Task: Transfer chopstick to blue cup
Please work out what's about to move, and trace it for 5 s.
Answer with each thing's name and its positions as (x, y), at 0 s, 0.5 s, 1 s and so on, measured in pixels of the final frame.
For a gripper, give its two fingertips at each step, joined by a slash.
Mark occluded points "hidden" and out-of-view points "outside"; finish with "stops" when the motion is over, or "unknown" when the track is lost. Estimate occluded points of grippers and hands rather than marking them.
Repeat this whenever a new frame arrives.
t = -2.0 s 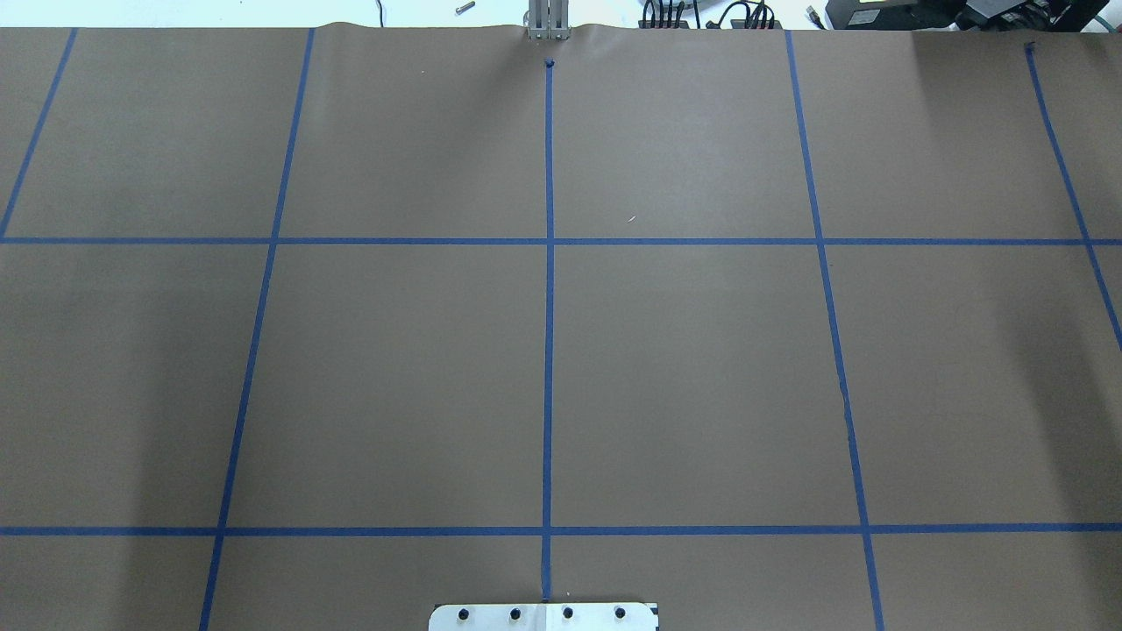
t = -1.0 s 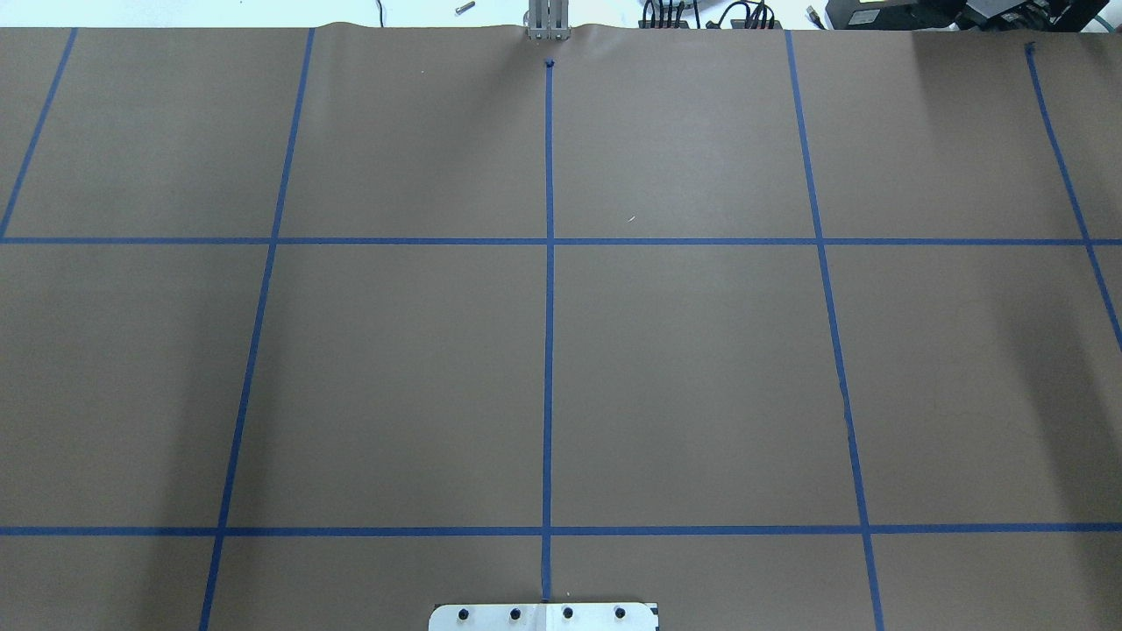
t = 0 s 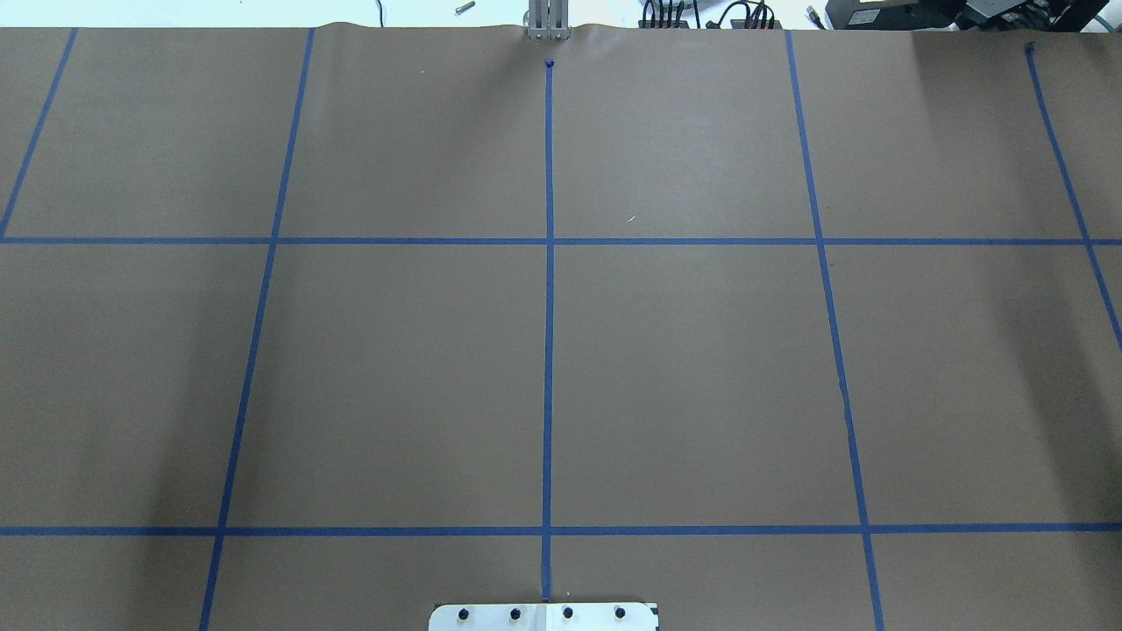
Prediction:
blue cup: hidden hidden hidden hidden hidden hidden hidden hidden hidden (116, 167) (364, 219)

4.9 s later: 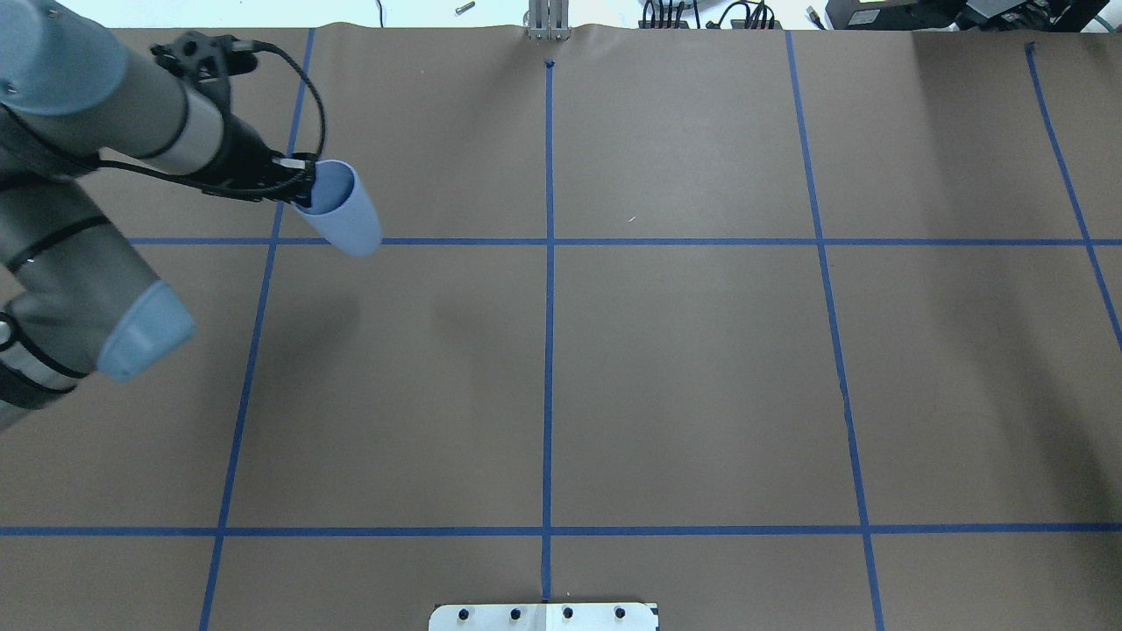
blue cup: (338, 207) (494, 283) (548, 320) (554, 327) (553, 330) stops
left gripper: (310, 188)/(296, 188) (483, 270)/(467, 270) (539, 314)/(521, 314) (546, 317)/(522, 317) (540, 298)/(494, 298) (533, 279)/(465, 279) (424, 213)/(347, 202) outside outside outside outside

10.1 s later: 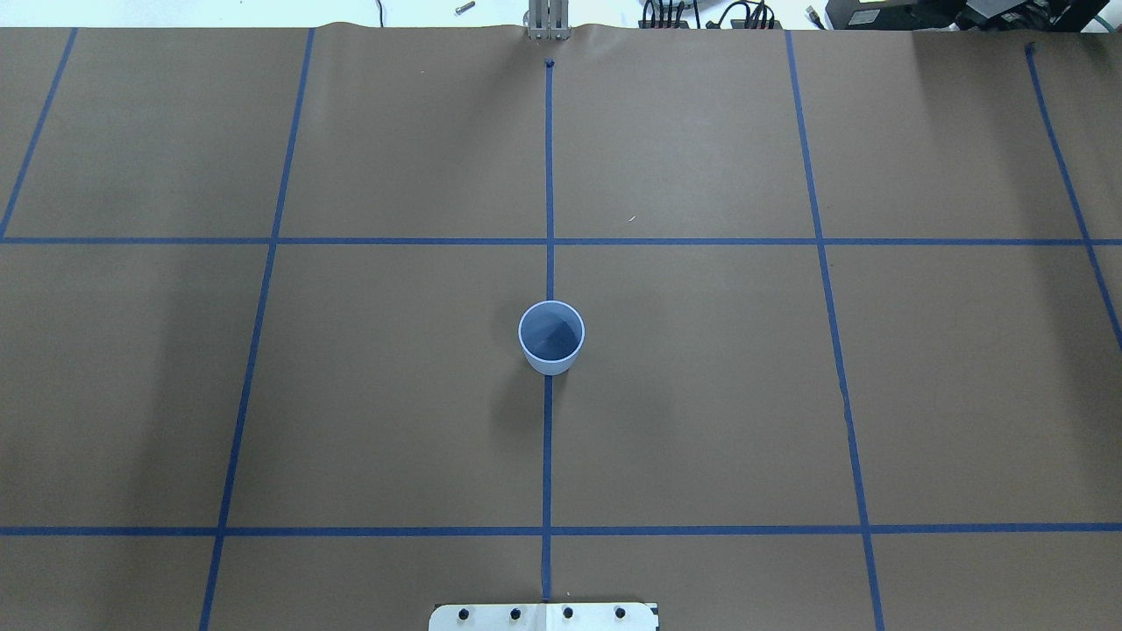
pink chopstick: hidden hidden (1045, 150) (877, 194) (749, 247) (672, 258) (595, 268) (558, 276) (557, 282) (556, 287) (546, 294)
right gripper: outside outside outside (925, 109)/(939, 105) (768, 172)/(782, 169) (681, 183)/(697, 181) (595, 195)/(612, 194) (553, 205)/(570, 205) (550, 216)/(566, 216) (547, 226)/(563, 226) (523, 232)/(585, 229)

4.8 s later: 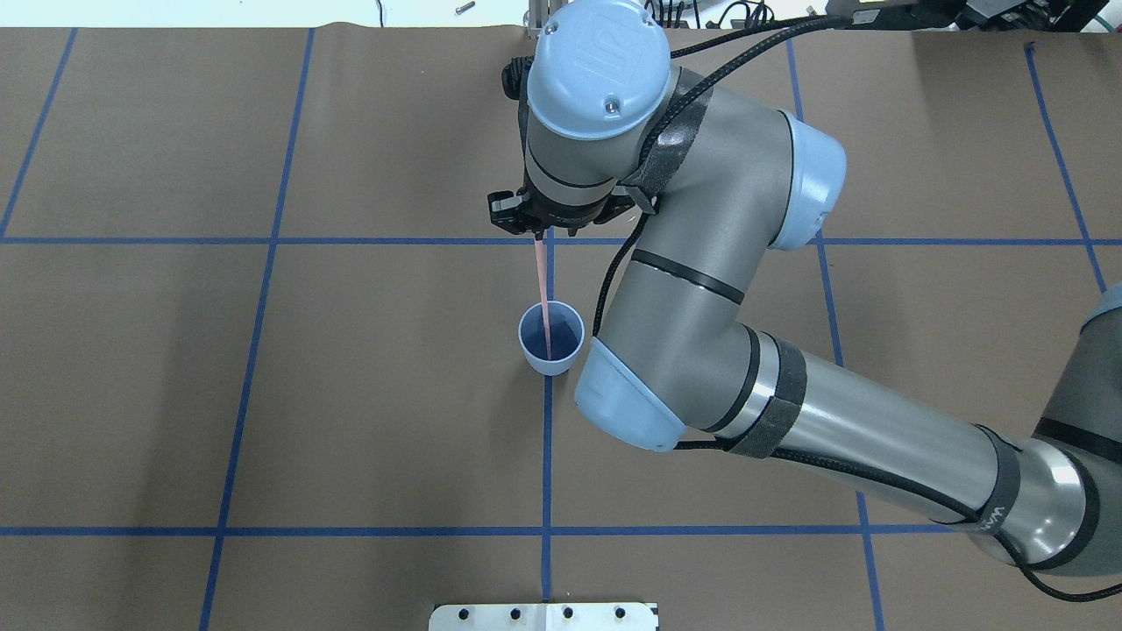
right gripper: (538, 235)/(573, 233) (522, 217)/(610, 213) (616, 142)/(705, 141) (812, 136)/(889, 115) (984, 182)/(1059, 158) outside outside outside outside outside outside

